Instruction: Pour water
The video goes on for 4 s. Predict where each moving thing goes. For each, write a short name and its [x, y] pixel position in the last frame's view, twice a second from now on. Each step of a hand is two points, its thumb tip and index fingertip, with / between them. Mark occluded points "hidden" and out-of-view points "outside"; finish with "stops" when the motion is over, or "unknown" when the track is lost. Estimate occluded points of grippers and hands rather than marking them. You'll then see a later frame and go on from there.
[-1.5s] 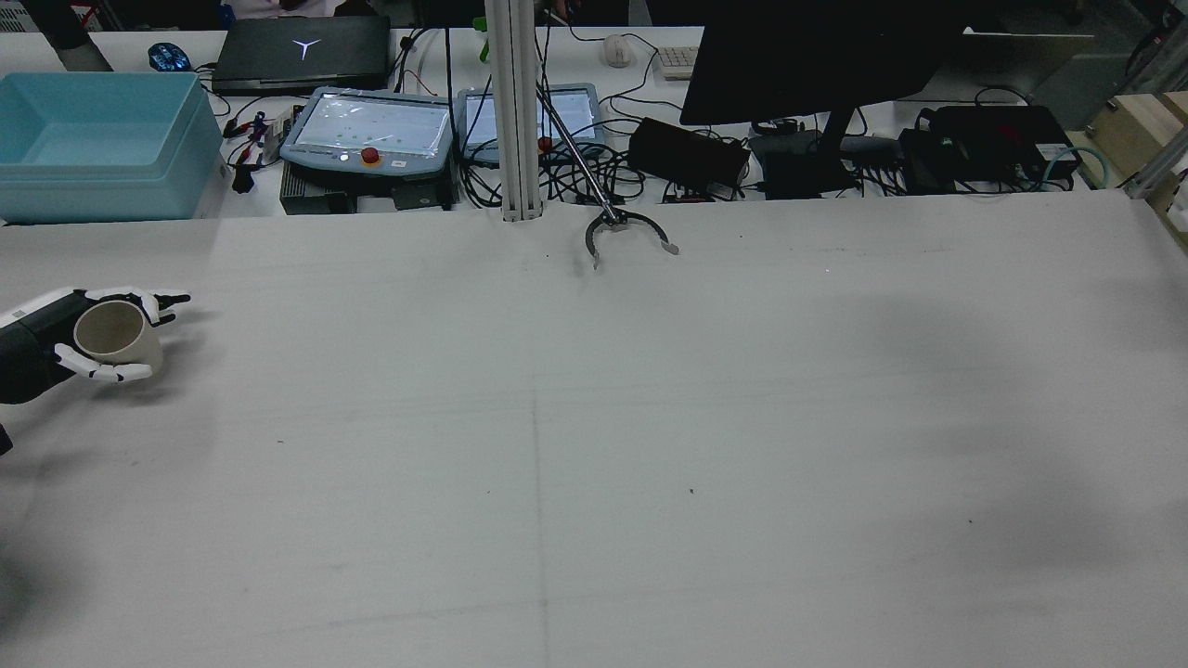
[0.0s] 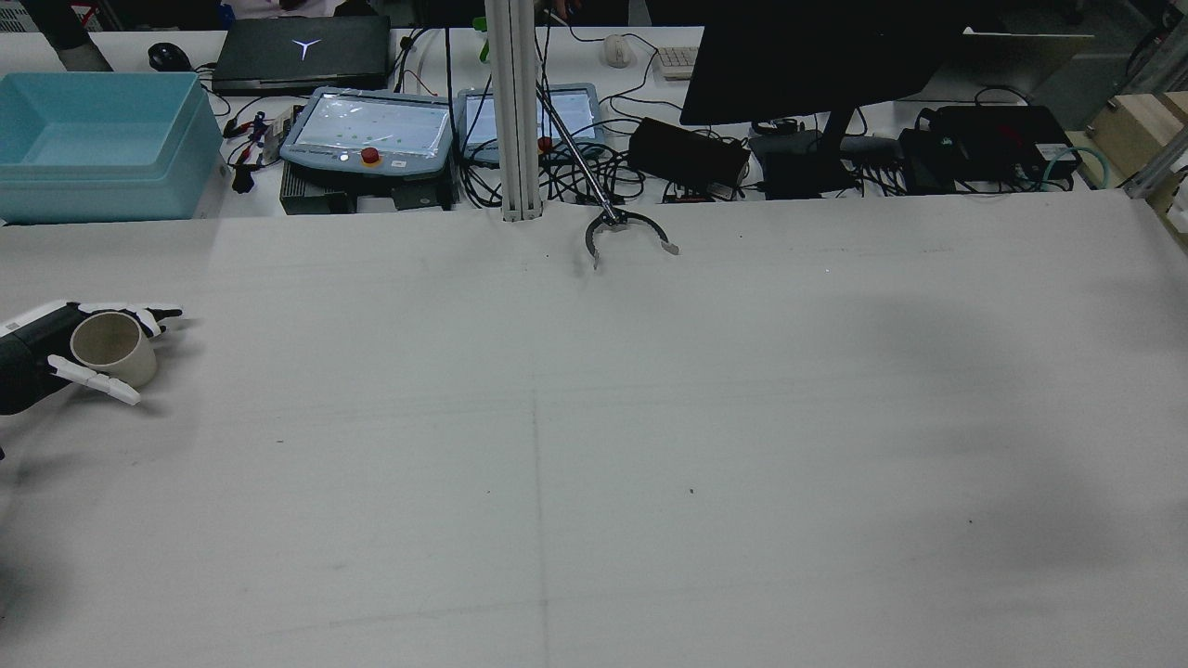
cream cup: hidden hidden hidden hidden [1158, 195] [1111, 215] [1067, 236] [1062, 261] [1063, 278]
left robot hand: [137, 399]/[180, 312] [136, 396]/[178, 309] [90, 403]/[151, 292] [9, 384]/[102, 279] [0, 331]/[47, 238] [0, 303]/[26, 217] [0, 278]/[8, 198] stops
right robot hand: outside outside outside [1177, 230]/[1158, 204] [1131, 239]/[1114, 210] [1084, 257]/[1068, 227] [1041, 275]/[1026, 246] [1034, 298]/[1023, 270] [1035, 313]/[1029, 287]

